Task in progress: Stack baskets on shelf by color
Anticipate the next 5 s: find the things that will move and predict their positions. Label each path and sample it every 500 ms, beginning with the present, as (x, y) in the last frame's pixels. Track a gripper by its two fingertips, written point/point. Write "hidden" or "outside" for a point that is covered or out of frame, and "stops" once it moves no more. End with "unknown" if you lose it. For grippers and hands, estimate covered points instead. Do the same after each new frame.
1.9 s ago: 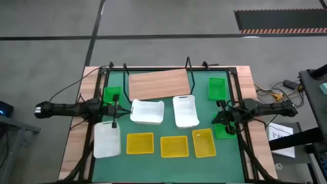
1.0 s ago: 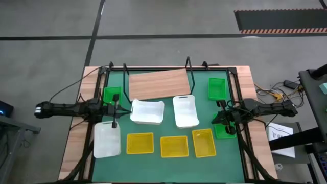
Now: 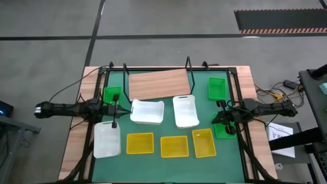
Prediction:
robot's left gripper: (131, 112)/(131, 112) (131, 112)/(131, 112) (131, 112)/(131, 112) (127, 106)/(127, 106) (125, 104)/(125, 104) (118, 100)/(118, 100) (119, 101)/(119, 101) (123, 104)/(123, 104) stops
robot's right gripper: (209, 124)/(209, 124) (209, 124)/(209, 124) (209, 123)/(209, 123) (206, 109)/(206, 109) (209, 103)/(209, 103) (205, 103)/(205, 103) (193, 107)/(193, 107) (178, 118)/(178, 118) (176, 120)/(176, 120) (177, 125)/(179, 123) (173, 119)/(178, 114)

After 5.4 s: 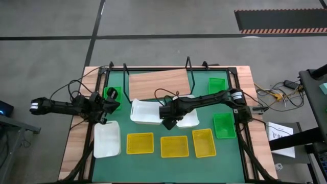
white plastic basket: (185, 111) (186, 111) (183, 110) (178, 102) (172, 93) (173, 79) (175, 77) (177, 78) (178, 79) (181, 78) (181, 77)
robot's right gripper: (173, 120)/(178, 115) (174, 118)/(176, 117) (175, 118)/(175, 118) (174, 113)/(174, 113) (168, 100)/(168, 100) (168, 83)/(168, 83) (169, 79)/(170, 79) (163, 77)/(166, 76) (158, 73)/(158, 73) (164, 70)/(164, 70) (174, 71)/(174, 71)

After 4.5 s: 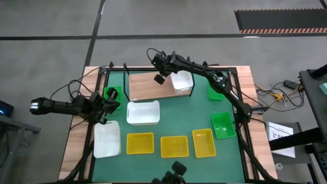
robot's left gripper: (122, 104)/(122, 104) (122, 104)/(122, 104) (122, 104)/(122, 104) (122, 104)/(122, 104) (122, 104)/(122, 104) (123, 104)/(123, 104) (130, 108)/(130, 108) (148, 124)/(148, 124) (169, 139)/(169, 139) (156, 144)/(156, 144) (155, 148)/(155, 148)
robot's right gripper: (164, 70)/(164, 70) (174, 71)/(174, 71) (175, 78)/(175, 78) (173, 81)/(173, 81) (172, 80)/(172, 80) (167, 99)/(167, 99) (179, 128)/(179, 128) (186, 120)/(186, 120) (190, 113)/(190, 113) (194, 112)/(194, 112) (194, 112)/(194, 112)

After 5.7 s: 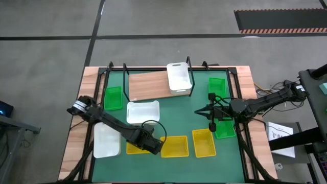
yellow plastic basket: (140, 143) (139, 143) (140, 143) (144, 144) (163, 139) (152, 96) (147, 85) (144, 83) (141, 82) (140, 83) (139, 84)
robot's left gripper: (149, 142)/(155, 144) (149, 140)/(155, 143) (151, 141)/(153, 142) (154, 145)/(154, 145) (167, 151)/(167, 151) (151, 107)/(151, 107) (149, 94)/(149, 94) (145, 92)/(145, 92) (144, 91)/(144, 91) (142, 92)/(142, 93) (144, 90)/(145, 92)

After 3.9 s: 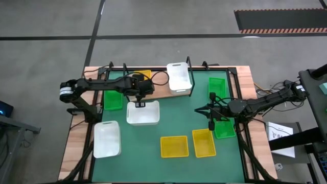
robot's left gripper: (144, 91)/(144, 91) (142, 92)/(142, 93) (142, 91)/(142, 93) (158, 82)/(159, 84) (153, 83)/(154, 85) (150, 80)/(152, 82) (149, 79)/(151, 81) (159, 100)/(160, 103) (153, 136)/(154, 138) (117, 155)/(118, 157) (104, 164)/(104, 168)

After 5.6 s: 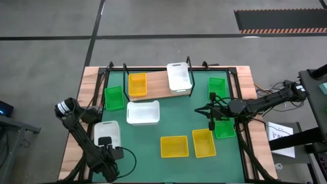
white plastic basket: (107, 140) (108, 142) (117, 155) (134, 157) (168, 134) (179, 89) (181, 63) (180, 69) (178, 71) (177, 73) (177, 75)
robot's left gripper: (110, 153)/(110, 160) (114, 161)/(114, 161) (121, 172)/(121, 172) (139, 175)/(139, 175) (169, 142)/(169, 142) (178, 97)/(178, 97) (186, 74)/(186, 74) (184, 81)/(184, 81) (182, 82)/(182, 82) (181, 83)/(181, 83) (180, 84)/(180, 84)
robot's right gripper: (194, 110)/(194, 110) (194, 110)/(194, 110) (194, 111)/(194, 111) (198, 110)/(198, 110) (201, 109)/(201, 109) stops

